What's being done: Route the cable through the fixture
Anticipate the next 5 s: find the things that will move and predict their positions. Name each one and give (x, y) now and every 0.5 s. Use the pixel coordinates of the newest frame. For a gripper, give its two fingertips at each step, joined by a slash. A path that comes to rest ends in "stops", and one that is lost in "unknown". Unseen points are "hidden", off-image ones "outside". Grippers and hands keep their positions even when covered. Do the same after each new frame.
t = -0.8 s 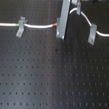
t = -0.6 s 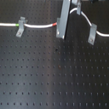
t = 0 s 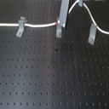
white cable: (58, 23) (58, 22) (59, 20) (60, 18) (61, 15) (62, 16) (61, 16) (59, 17) (58, 18) (58, 22) (58, 26)
robot gripper: (81, 6)/(81, 3) (82, 6)/(83, 4) (83, 7)/(84, 4) (85, 8)/(86, 5) (86, 8)/(87, 6) (89, 8)/(90, 5) (87, 9)/(88, 6) (85, 10)/(85, 7) (84, 13)/(85, 10) (86, 20)/(86, 17) (87, 26)/(88, 24)

